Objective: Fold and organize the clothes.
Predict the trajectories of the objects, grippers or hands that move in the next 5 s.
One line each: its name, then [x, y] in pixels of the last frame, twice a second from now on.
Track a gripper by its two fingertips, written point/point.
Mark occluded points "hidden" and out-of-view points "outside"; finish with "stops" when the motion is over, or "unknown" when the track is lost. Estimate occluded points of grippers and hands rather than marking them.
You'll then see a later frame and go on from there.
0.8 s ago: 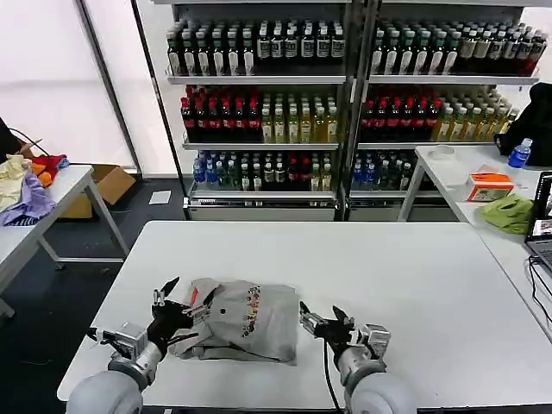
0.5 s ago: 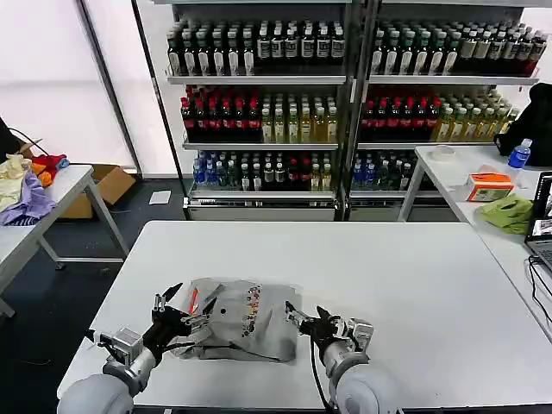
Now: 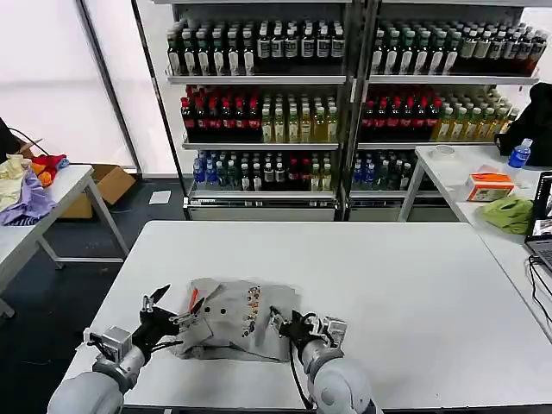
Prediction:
folded gray polo shirt: [236, 321] [251, 321] [305, 311] [331, 304] stops
robot's left gripper: [174, 286]/[203, 297] [171, 288]/[200, 296] [174, 290]/[204, 297] [179, 294]/[209, 300] [187, 299]/[217, 304] [189, 303]/[219, 309] [189, 303]/[219, 308] [191, 304]/[220, 309] [189, 305]/[219, 311] [183, 292]/[214, 296] [170, 277]/[202, 277]
robot's right gripper: [284, 306]/[284, 306] [289, 311]/[289, 311] [342, 295]/[342, 295] [364, 283]/[393, 277] [342, 292]/[371, 281] [334, 308]/[362, 301] [336, 318]/[365, 311] [342, 314]/[372, 307] [345, 315]/[374, 309] [350, 306]/[380, 300] [395, 282]/[430, 281]

